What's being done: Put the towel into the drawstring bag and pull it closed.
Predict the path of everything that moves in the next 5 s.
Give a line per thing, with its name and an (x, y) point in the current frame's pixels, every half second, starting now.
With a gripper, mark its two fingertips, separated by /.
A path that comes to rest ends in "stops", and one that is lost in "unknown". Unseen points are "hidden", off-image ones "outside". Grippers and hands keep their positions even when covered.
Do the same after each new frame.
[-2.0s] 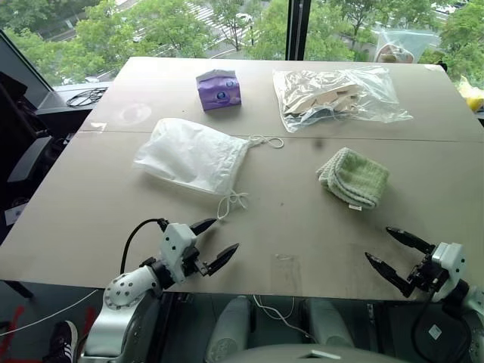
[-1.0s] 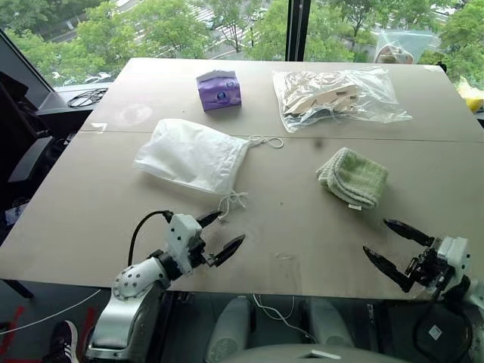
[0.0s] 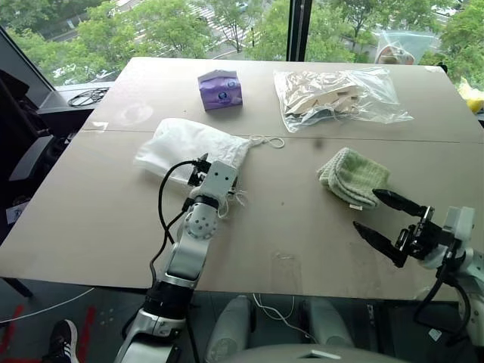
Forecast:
white drawstring bag: (194, 156) (198, 149) (217, 143) (222, 143) (225, 144) (229, 141) (244, 148) (246, 155) (236, 151) (253, 145) (234, 159)
green towel: (353, 178) (353, 178) (353, 178) (346, 177) (326, 175) (307, 157) (291, 177) (278, 188) (268, 170) (275, 161) (260, 165)
left gripper: (207, 154)/(233, 172) (205, 164)/(215, 170) (213, 150)/(222, 151) (219, 147)/(228, 147) (222, 148)/(231, 148) (227, 147)/(234, 148) (240, 154)/(248, 154) (256, 169)/(265, 170) (271, 175)/(279, 175) (280, 181)/(289, 182) (263, 163)/(272, 165)
right gripper: (353, 222)/(372, 190) (358, 204)/(383, 182) (360, 173)/(385, 169) (346, 176)/(350, 172) (329, 175)/(333, 172) (312, 153)/(315, 150) (298, 174)/(302, 171) (283, 180)/(287, 178) (274, 165)/(278, 162) (288, 157)/(292, 154) (279, 154)/(284, 151)

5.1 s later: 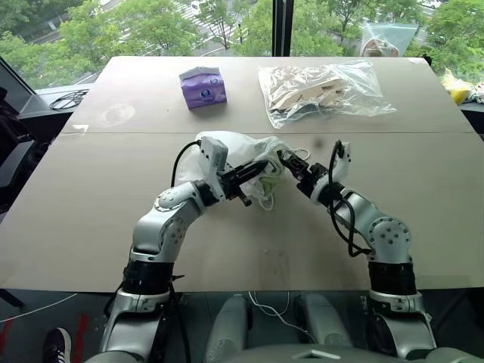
white drawstring bag: (231, 162) (233, 164) (241, 164) (260, 154) (263, 151) (262, 151) (261, 150) (256, 149) (251, 146) (253, 145) (246, 134)
green towel: (257, 166) (255, 167) (254, 166) (267, 158) (272, 157) (271, 158) (270, 159) (265, 158) (261, 156) (262, 155) (251, 143)
left gripper: (260, 160)/(268, 161) (264, 162)/(273, 163) (274, 168)/(283, 169) (277, 165)/(286, 167) (259, 141)/(268, 143) (258, 142)/(267, 144) (256, 143)/(265, 145) (240, 136)/(250, 140) (205, 120)/(219, 130) (225, 179)/(236, 189) (218, 165)/(225, 167)
right gripper: (277, 154)/(282, 150) (277, 160)/(282, 157) (265, 165)/(270, 162) (275, 162)/(280, 159) (274, 185)/(284, 182) (288, 181)/(301, 172) (306, 173)/(319, 160) (328, 153)/(333, 149) (330, 150)/(335, 147) (328, 150)/(332, 147) (337, 147)/(342, 143)

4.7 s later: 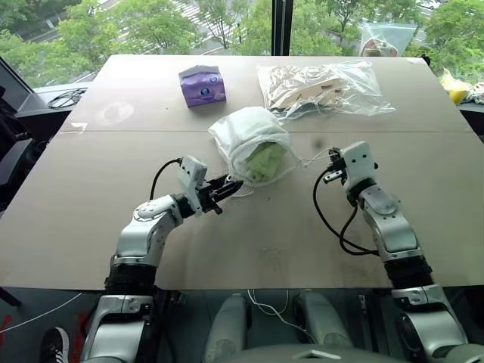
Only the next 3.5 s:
white drawstring bag: (252, 144) (242, 127) (239, 129) (237, 133) (237, 136) (239, 133) (242, 128) (245, 123)
green towel: (260, 155) (245, 135) hidden (241, 147) (241, 148) hidden hidden hidden
left gripper: (234, 175)/(244, 181) (208, 157)/(213, 157) (205, 161)/(210, 162) (206, 168)/(219, 170) (209, 175)/(226, 179) (184, 168)/(198, 172) (142, 154)/(151, 156) (99, 140)/(104, 141)
right gripper: (328, 152)/(333, 148) (343, 144)/(348, 140) (355, 131)/(360, 128) (355, 130)/(359, 128) (350, 133)/(355, 131) (360, 133)/(365, 131) (378, 133)/(383, 130) (396, 132)/(401, 130)

